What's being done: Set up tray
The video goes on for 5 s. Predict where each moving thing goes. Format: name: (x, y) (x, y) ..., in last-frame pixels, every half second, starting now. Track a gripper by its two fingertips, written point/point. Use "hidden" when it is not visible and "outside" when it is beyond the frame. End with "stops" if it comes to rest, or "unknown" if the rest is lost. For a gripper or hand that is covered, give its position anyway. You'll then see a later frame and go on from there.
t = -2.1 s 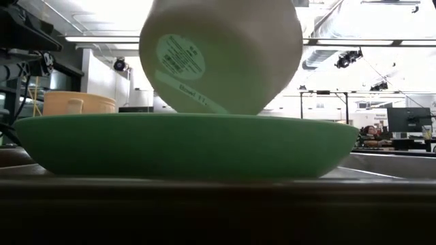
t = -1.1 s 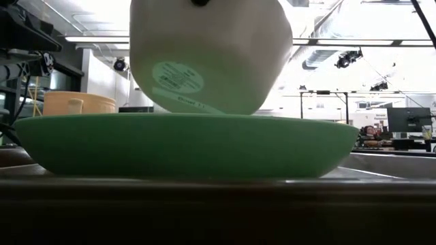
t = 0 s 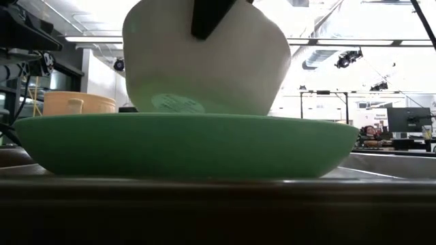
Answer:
beige bowl: (205, 63) (203, 81) (195, 92) (192, 90) (191, 92) (191, 110) stops
robot's right gripper: (197, 33)/(197, 33) (188, 48)/(188, 48) (185, 74)/(185, 74) (186, 68)/(186, 68) (191, 63)/(191, 70) (193, 72)/(193, 84) (188, 47)/(188, 62) outside outside outside outside

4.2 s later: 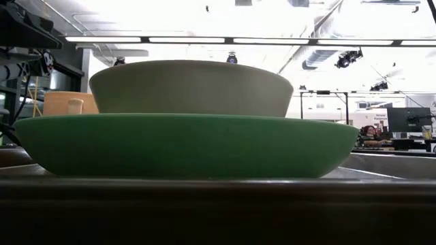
robot's left gripper: (59, 45)/(53, 44) (59, 45)/(53, 44) (59, 45)/(53, 44) (59, 45)/(53, 44) (59, 45)/(52, 44) (51, 53)/(44, 52) stops
robot's right gripper: outside outside outside (371, 5)/(370, 13) outside outside outside outside outside outside outside

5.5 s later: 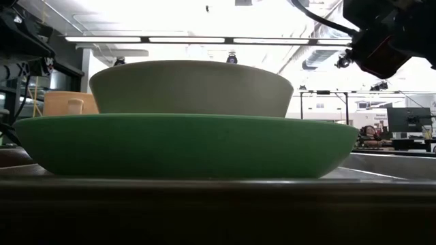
robot's left gripper: (51, 54)/(43, 53) (51, 54)/(43, 53) (51, 54)/(43, 53) (51, 54)/(43, 53) (51, 54)/(43, 53) (48, 57)/(40, 56) (47, 58)/(39, 57) (45, 59)/(37, 58) stops
robot's right gripper: outside outside outside outside outside (434, 146)/outside outside outside outside outside outside

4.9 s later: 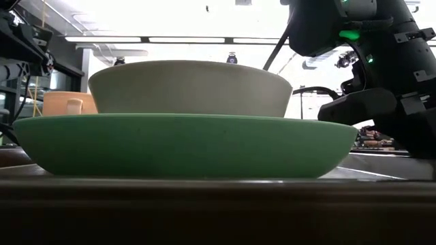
red cloth napkin: hidden hidden hidden hidden hidden hidden (425, 143) (416, 135) (402, 126) (395, 125) (394, 134)
robot's right gripper: outside outside outside outside outside outside outside outside (378, 110)/(378, 110) (363, 109)/(363, 109) (357, 119)/(357, 119)

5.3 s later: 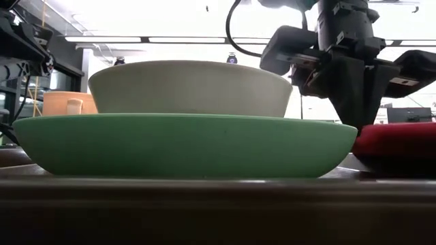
beige bowl: (191, 110) (191, 110) (191, 110) (186, 110) (176, 110) (173, 110) (166, 110) (162, 110) (158, 109) (153, 109) (153, 109)
green plate: (186, 146) (186, 146) (186, 146) (179, 146) (163, 146) (159, 146) (151, 145) (145, 145) (141, 145) (134, 145) (134, 145)
red cloth napkin: (393, 148) (389, 155) (386, 159) (382, 161) (378, 161) (377, 162) (374, 164) (373, 165) (372, 165) stops
robot's right gripper: (355, 138)/(355, 138) (333, 146)/(333, 146) (332, 156)/(332, 156) (309, 161)/(309, 161) (299, 159)/(299, 159) (294, 159)/(294, 159) (293, 159)/(293, 159) (287, 157)/(287, 157) (288, 155)/(294, 156) (286, 153)/(301, 157) (290, 150)/(306, 155)

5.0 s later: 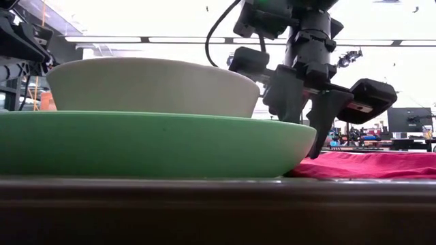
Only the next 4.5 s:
robot's right gripper: (290, 150)/(306, 155) (292, 149)/(308, 154) (289, 122)/(304, 127) (307, 100)/(320, 104) (330, 76)/(342, 79) (361, 86)/(371, 87) (346, 95)/(354, 94) (343, 100)/(350, 99) (353, 103)/(360, 102) (356, 106)/(362, 105)

